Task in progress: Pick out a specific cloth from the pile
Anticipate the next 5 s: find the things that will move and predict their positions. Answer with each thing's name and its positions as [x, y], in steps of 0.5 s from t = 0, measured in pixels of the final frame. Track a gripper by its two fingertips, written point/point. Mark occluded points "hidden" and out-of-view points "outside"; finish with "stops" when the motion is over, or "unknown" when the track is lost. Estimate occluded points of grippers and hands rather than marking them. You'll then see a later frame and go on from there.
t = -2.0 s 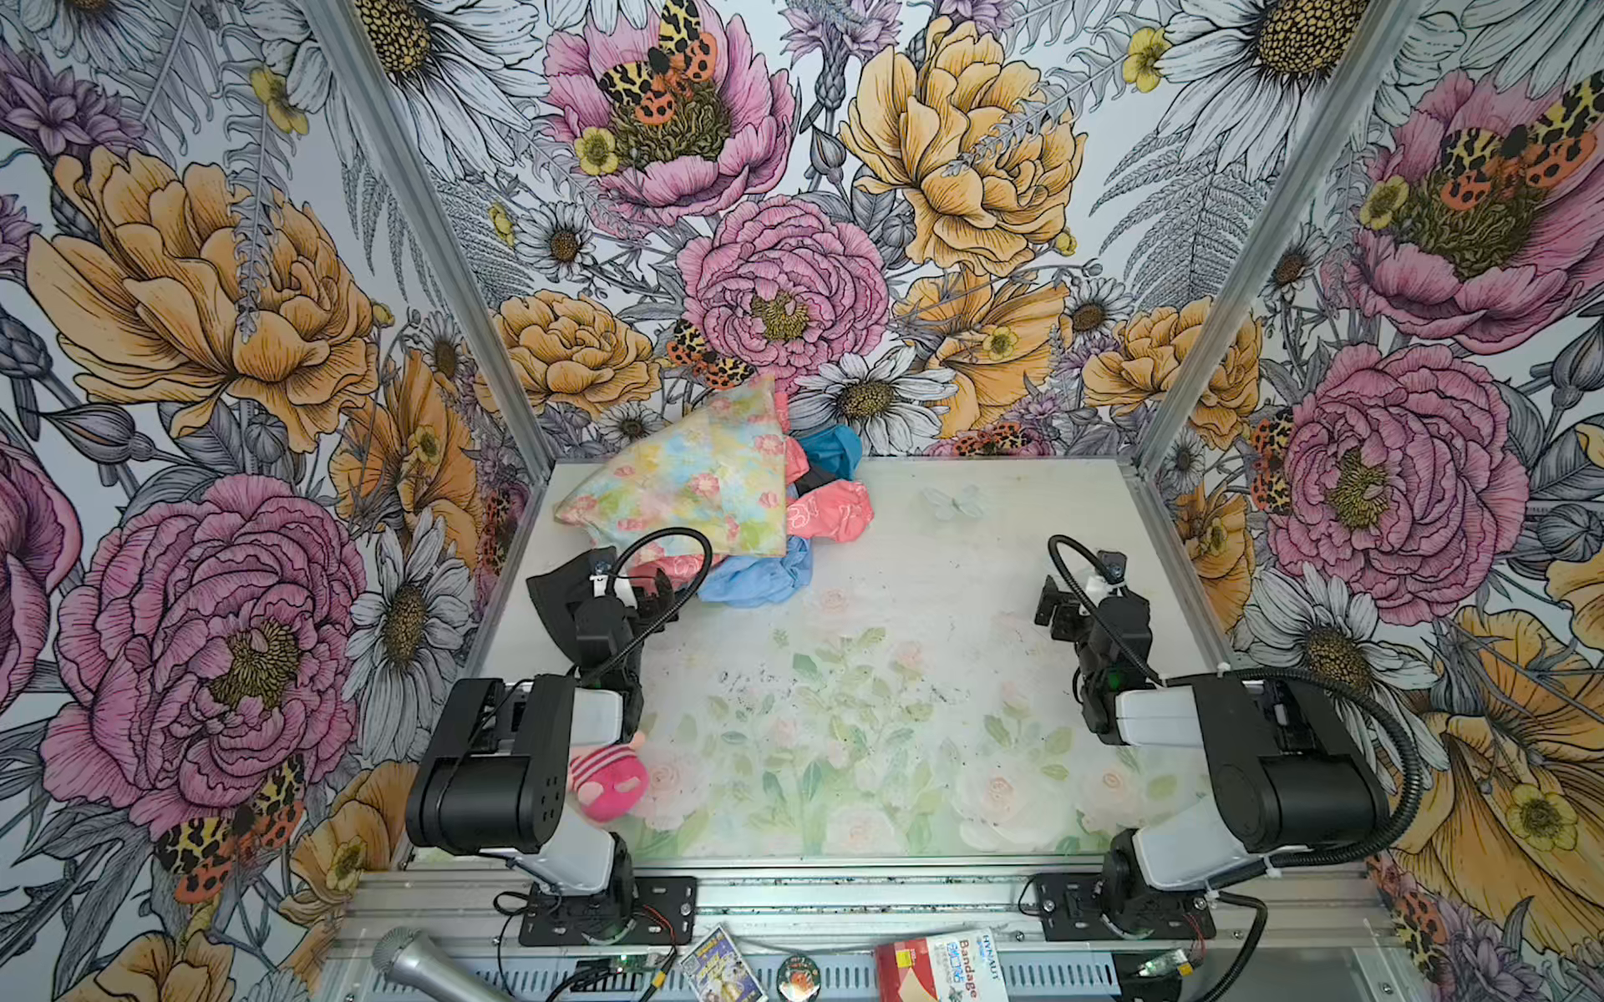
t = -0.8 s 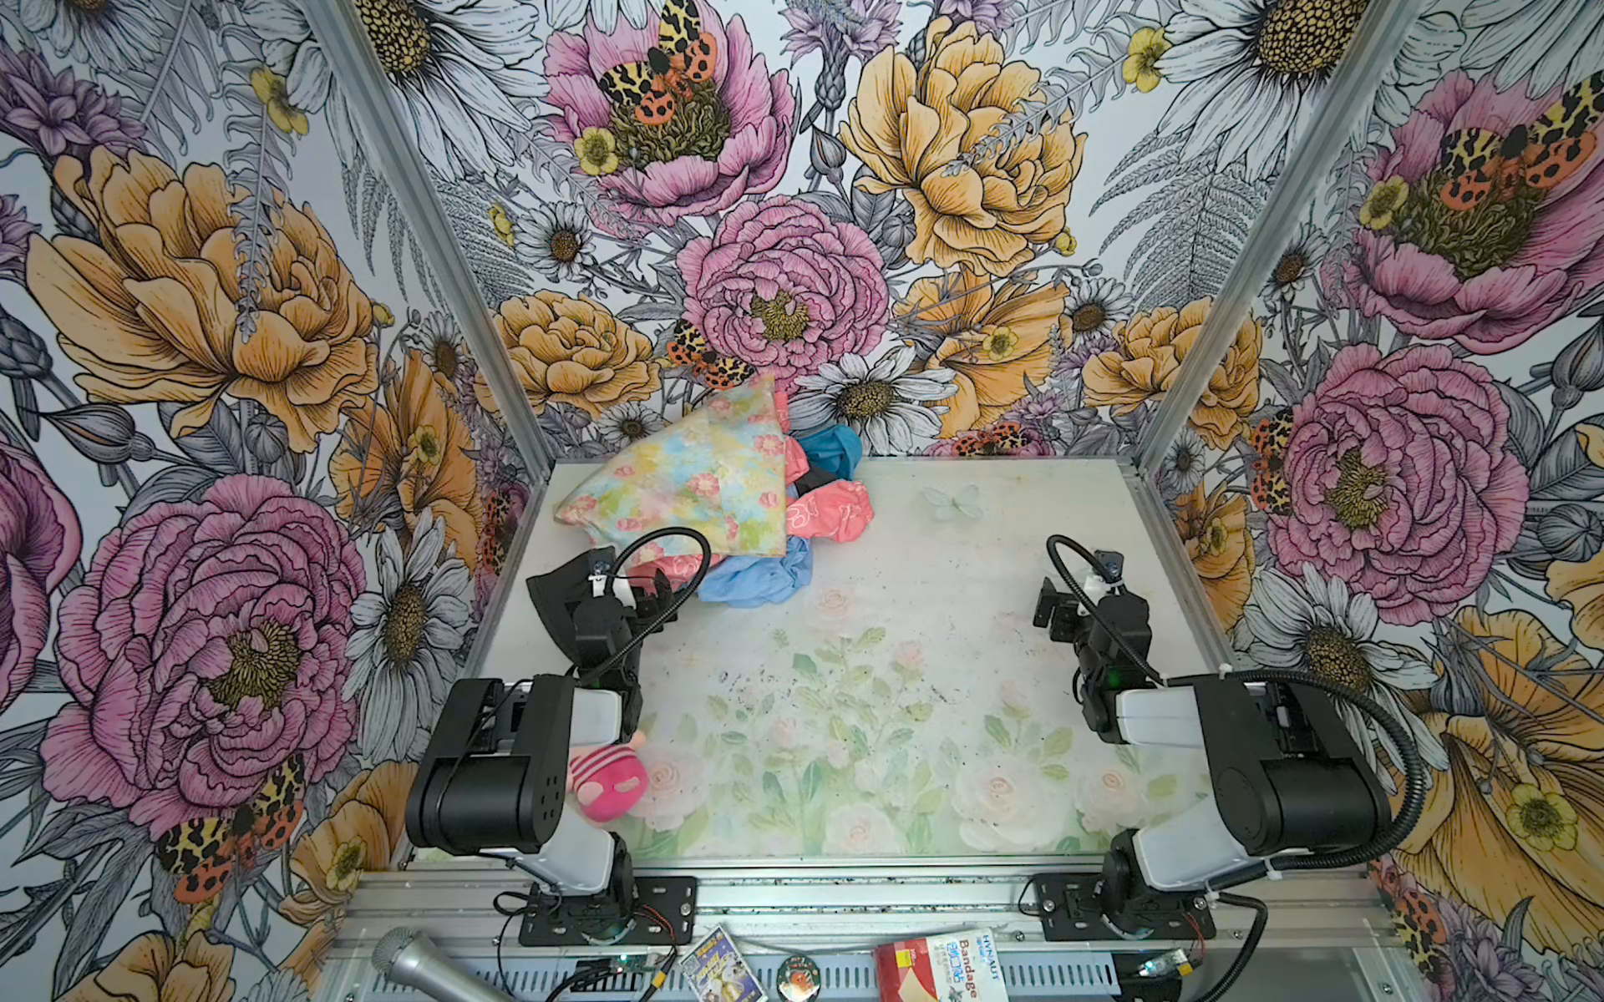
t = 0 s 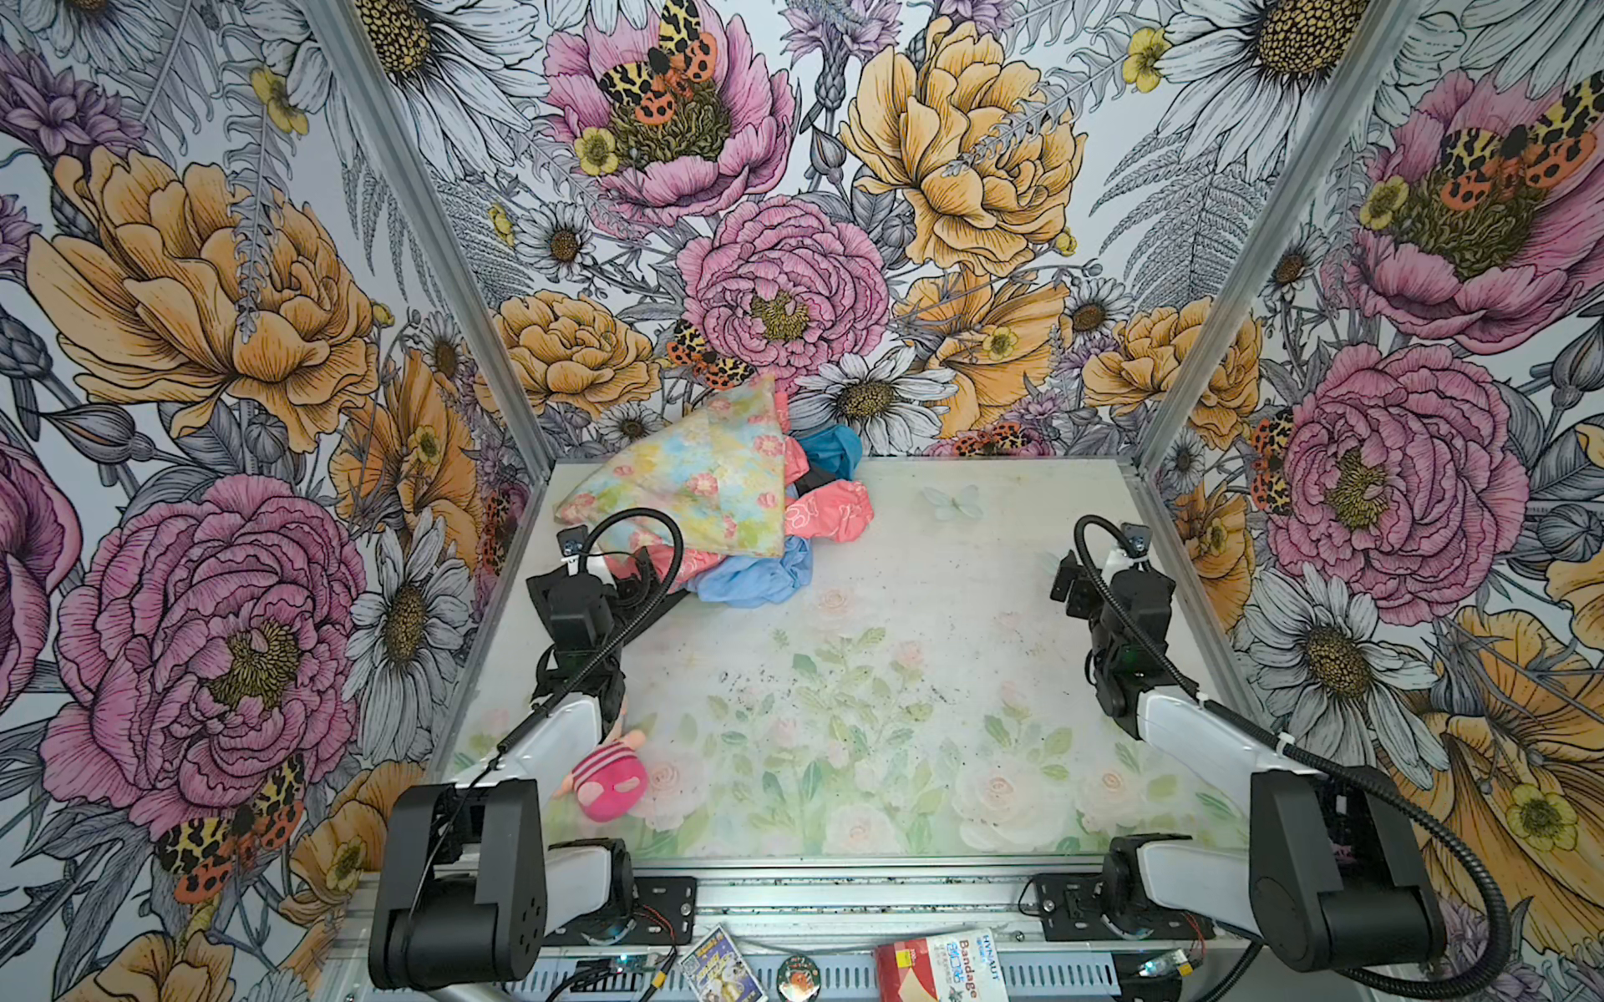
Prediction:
robot's left gripper: [579, 566]/[644, 551] [579, 549]/[644, 530] [599, 565]/[660, 540] [661, 594]/[723, 581] [691, 610]/[754, 607] [731, 587]/[791, 594] stops
robot's right gripper: [1071, 554]/[1140, 567] [1032, 491]/[1100, 506] [897, 459]/[954, 465] [852, 467]/[903, 475] [849, 459]/[890, 467] [849, 452]/[885, 452] [848, 447]/[874, 450] [844, 443]/[868, 447] [842, 447]/[858, 452] [850, 444]/[851, 444] [857, 395]/[858, 395]

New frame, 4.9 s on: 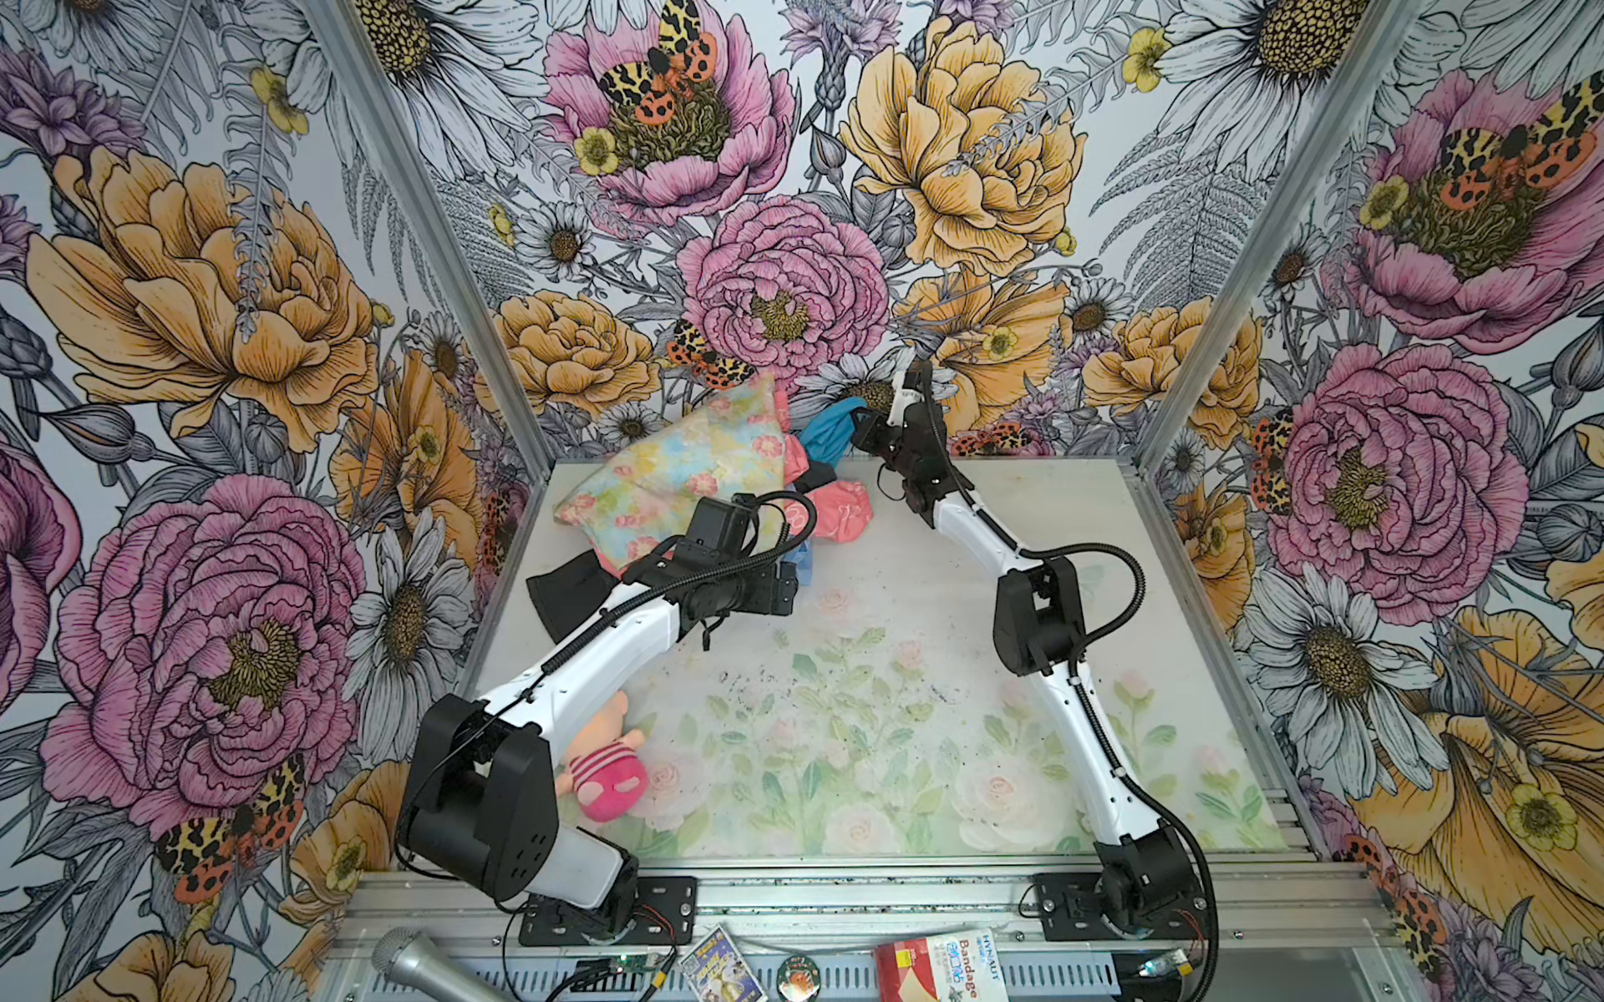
teal cloth: [830, 433] [833, 417] [845, 396] [878, 368] [937, 370] [972, 408] [1028, 451] [1059, 511] [1075, 558] [1104, 598] [1098, 626]
robot's left gripper: [736, 580]/[795, 586] [727, 580]/[785, 584] [719, 576]/[777, 577] [720, 569]/[778, 571] [723, 562]/[780, 563] [730, 551]/[788, 554] [744, 556]/[800, 562] [771, 562]/[826, 573] [810, 582]/[863, 602] [834, 581]/[887, 605] [839, 587]/[893, 612]
robot's right gripper: [857, 407]/[858, 407] [854, 370]/[855, 371] [864, 335]/[864, 336] [915, 271]/[916, 272] [962, 221]/[962, 222] [1007, 247]/[1008, 248] [1095, 306]/[1096, 307] [1140, 371]/[1141, 372] [1176, 460]/[1177, 462] [1228, 514]/[1230, 516] [1205, 524]/[1207, 525]

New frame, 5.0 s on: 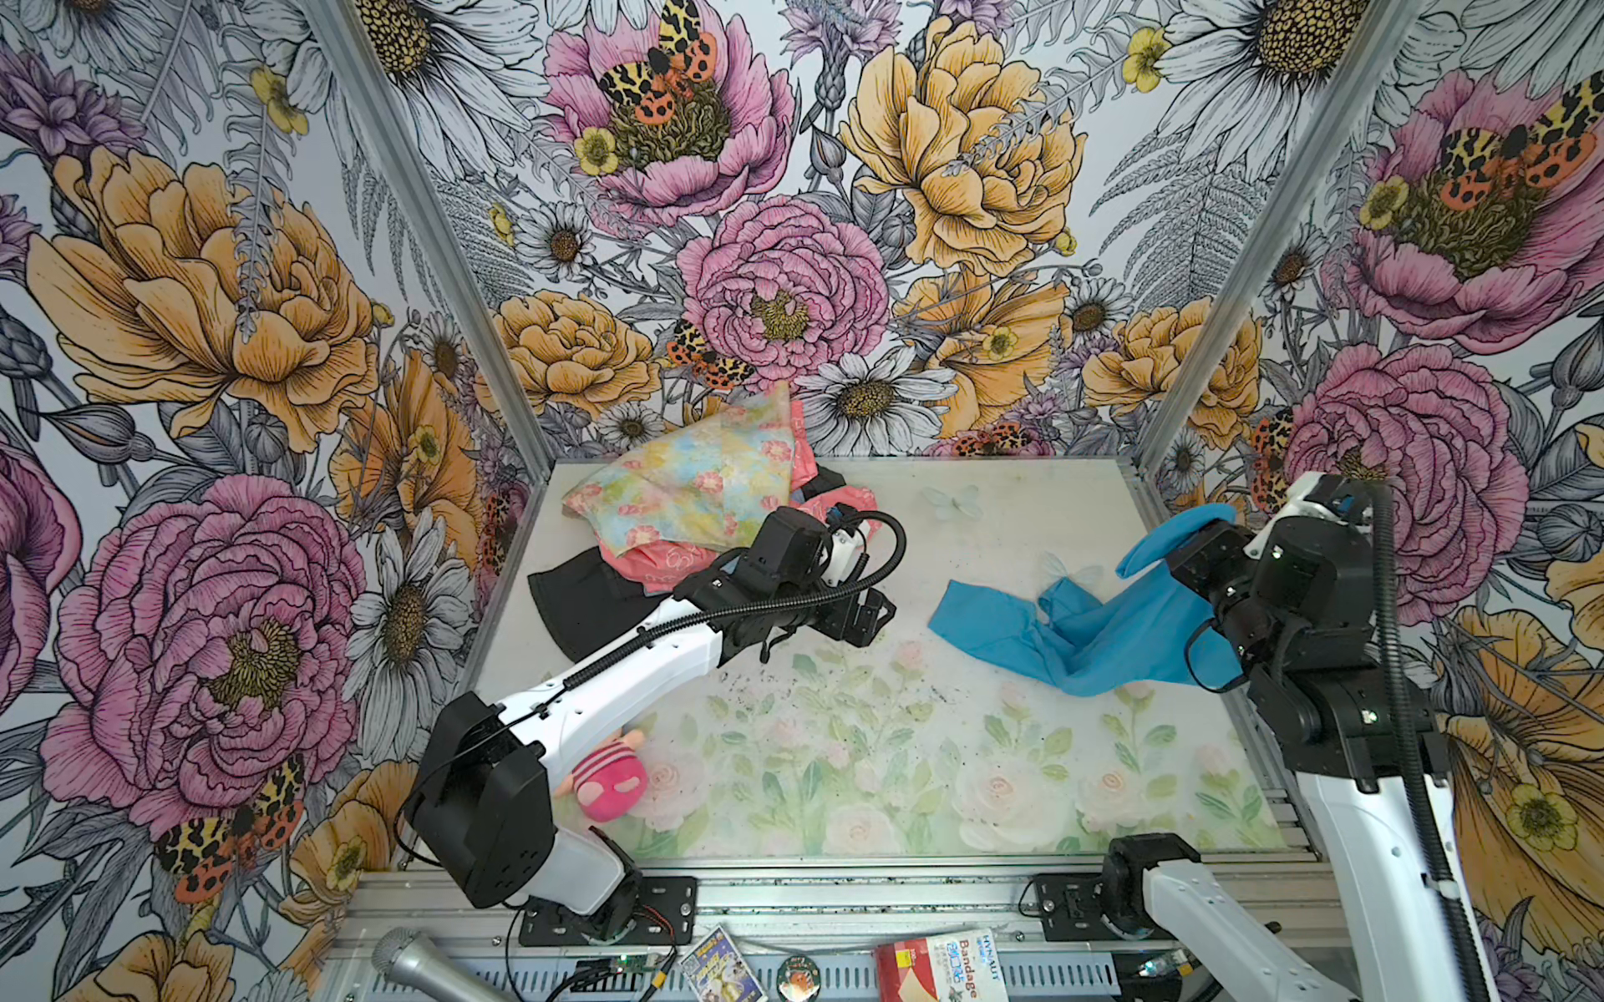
teal cloth: [1098, 626] [1058, 640] [1036, 653] [1033, 658] [1051, 655] [1063, 659] stops
robot's left gripper: [839, 587]/[893, 612] [828, 585]/[883, 606] [819, 589]/[875, 608] [807, 585]/[862, 600] [781, 576]/[839, 588] [757, 572]/[815, 580] [722, 553]/[783, 561] [697, 538]/[762, 545] [633, 553]/[702, 547] [587, 618]/[655, 605] [585, 617]/[650, 605]
robot's right gripper: [1205, 524]/[1207, 525] [1089, 543]/[1090, 543] [1059, 633]/[1060, 634] [1039, 665]/[1040, 666] [1053, 663]/[1054, 664] [1068, 668]/[1073, 671] [1069, 642]/[1104, 670] [1089, 569]/[1152, 610] [1101, 534]/[1180, 556] [1066, 596]/[1139, 607] [1051, 596]/[1120, 603]

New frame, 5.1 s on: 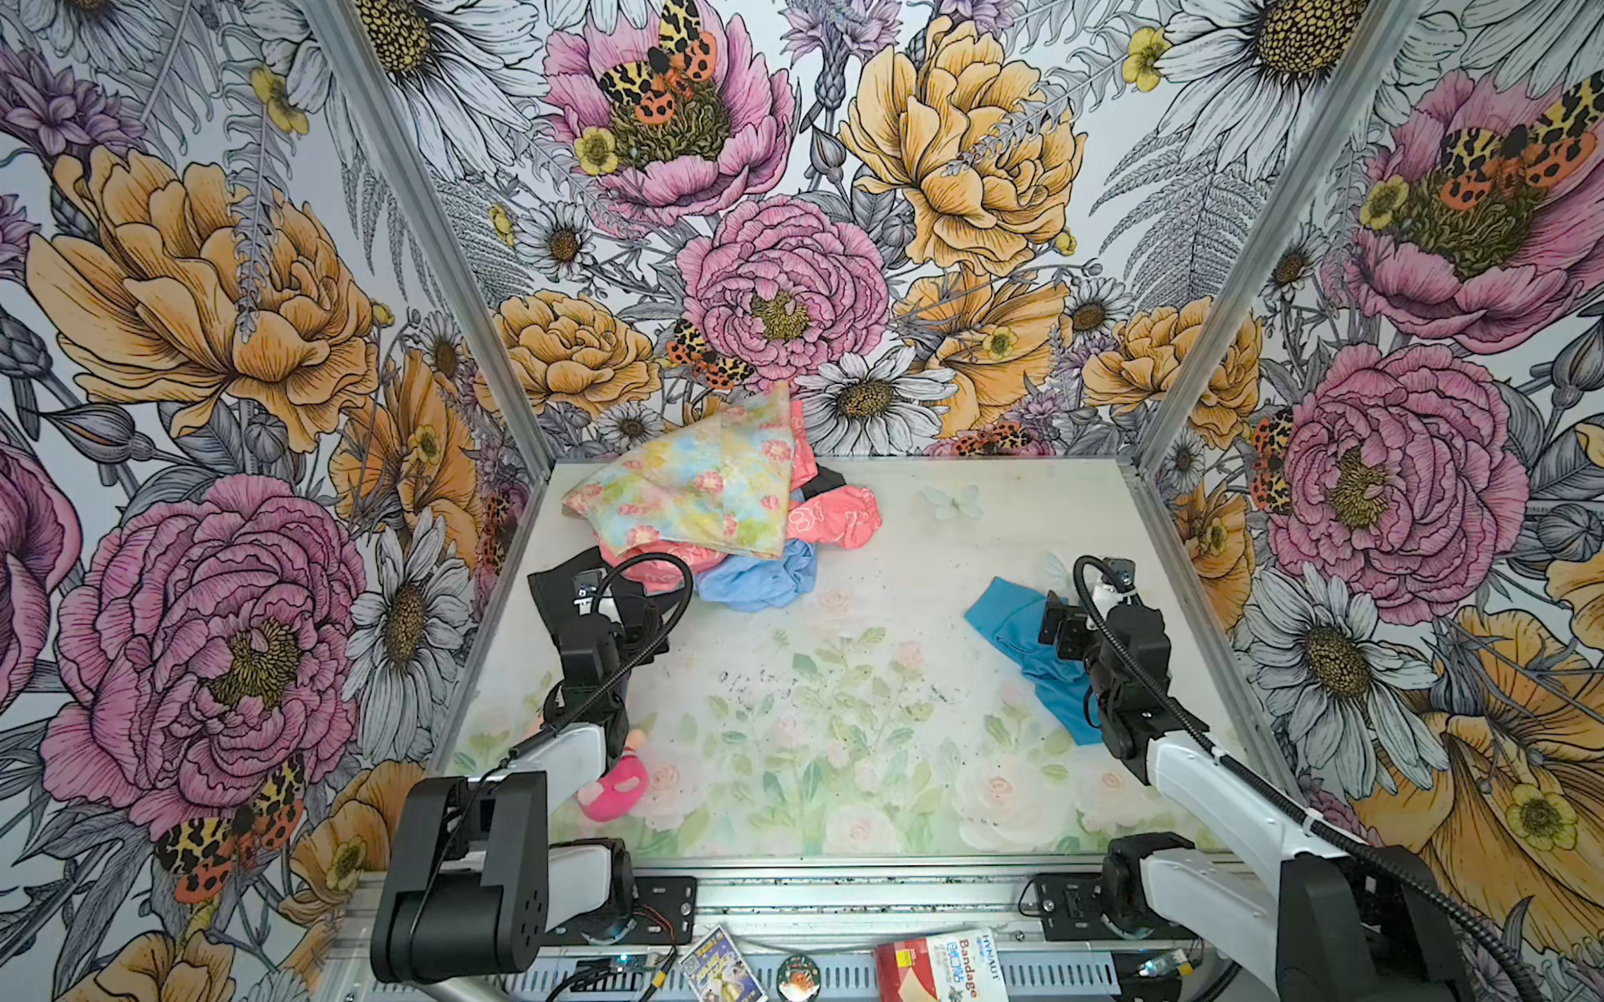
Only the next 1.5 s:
robot's left gripper: [586, 615]/[650, 603] [599, 586]/[661, 578] stops

